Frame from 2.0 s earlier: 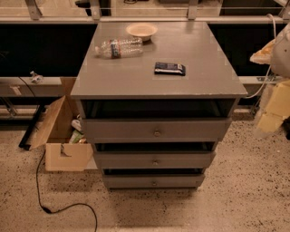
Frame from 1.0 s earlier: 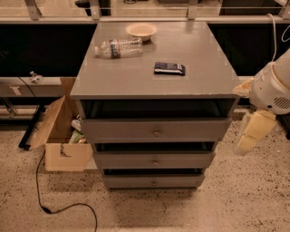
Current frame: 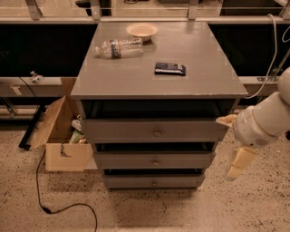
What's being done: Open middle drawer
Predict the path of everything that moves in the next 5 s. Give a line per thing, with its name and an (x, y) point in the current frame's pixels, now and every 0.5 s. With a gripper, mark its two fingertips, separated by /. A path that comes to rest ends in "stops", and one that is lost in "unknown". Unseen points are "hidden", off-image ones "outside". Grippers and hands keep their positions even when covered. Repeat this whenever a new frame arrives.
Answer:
robot gripper: (216, 120)/(228, 179) (210, 134)/(220, 190) (204, 150)/(212, 201) (200, 151)/(208, 199) (195, 156)/(205, 199) (193, 157)/(202, 198) (190, 155)/(200, 195) (187, 150)/(198, 191) (184, 148)/(194, 188) (183, 146)/(192, 185) (182, 145)/(189, 184)

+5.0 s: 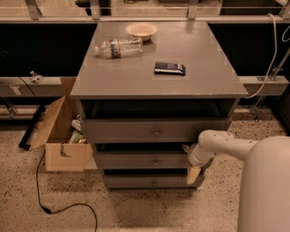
gray drawer with round knob: (155, 157) (155, 157) (155, 158) (155, 161) (155, 163) (155, 165) stops
robot gripper: (182, 145)/(189, 184) (182, 146)/(186, 181) (183, 149)/(183, 171) (184, 156)/(184, 172) (184, 160)/(185, 174) (185, 162)/(186, 176) (186, 165)/(186, 179) (186, 163)/(187, 183) (186, 162)/(188, 187) (187, 155)/(194, 196) (188, 159)/(198, 198)

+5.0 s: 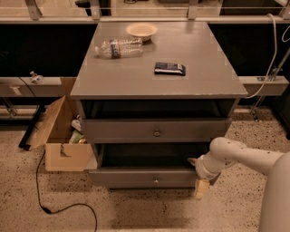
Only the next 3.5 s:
gray drawer with round knob: (155, 166) (155, 166) (155, 168) (156, 174) stops
robot gripper: (188, 159)/(198, 198) (189, 164)/(196, 198) (190, 169)/(192, 192) (192, 181)/(194, 196) (193, 182)/(195, 197) (193, 182)/(195, 197) (193, 182)/(194, 197) (193, 182)/(195, 200)

